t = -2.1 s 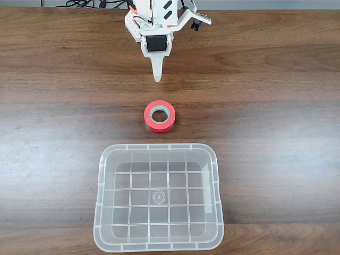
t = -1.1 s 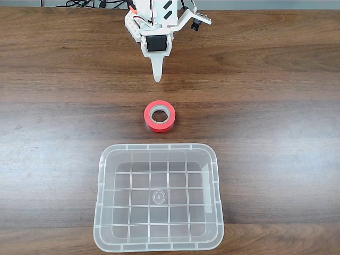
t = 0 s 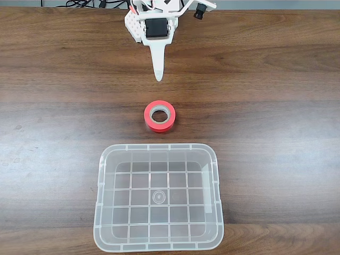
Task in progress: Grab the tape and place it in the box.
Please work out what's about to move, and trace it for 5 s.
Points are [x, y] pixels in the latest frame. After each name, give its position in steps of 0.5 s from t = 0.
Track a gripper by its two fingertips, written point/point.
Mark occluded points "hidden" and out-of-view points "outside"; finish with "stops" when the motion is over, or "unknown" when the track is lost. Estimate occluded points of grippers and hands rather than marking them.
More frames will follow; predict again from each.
red tape roll: [160, 116] [160, 116] [160, 116] [160, 116] [160, 116] [159, 115] [154, 113] [153, 108] [153, 95] [154, 115] [158, 173]
gripper: [160, 83]/[160, 83] [161, 74]/[161, 74] [154, 99]/[154, 99] [154, 112]/[154, 112] [154, 111]/[154, 102] [154, 115]/[154, 106] [155, 116]/[154, 113] [154, 111]/[154, 108] [154, 95]/[153, 92] [154, 108]/[154, 105] [156, 180]/[155, 176]

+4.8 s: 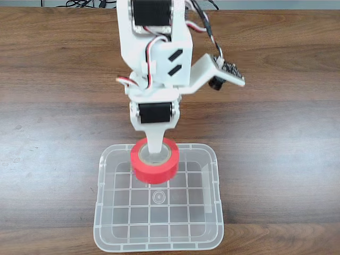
red tape roll: [155, 160] [165, 199] [164, 215] [161, 199] stops
gripper: [155, 158]/[155, 154] [164, 199]/[163, 195] [169, 200]/[167, 190] [168, 198]/[166, 186] [161, 186]/[161, 185] [154, 149]/[154, 149] [152, 77]/[152, 77] [160, 71]/[160, 71] [159, 84]/[159, 84] stops

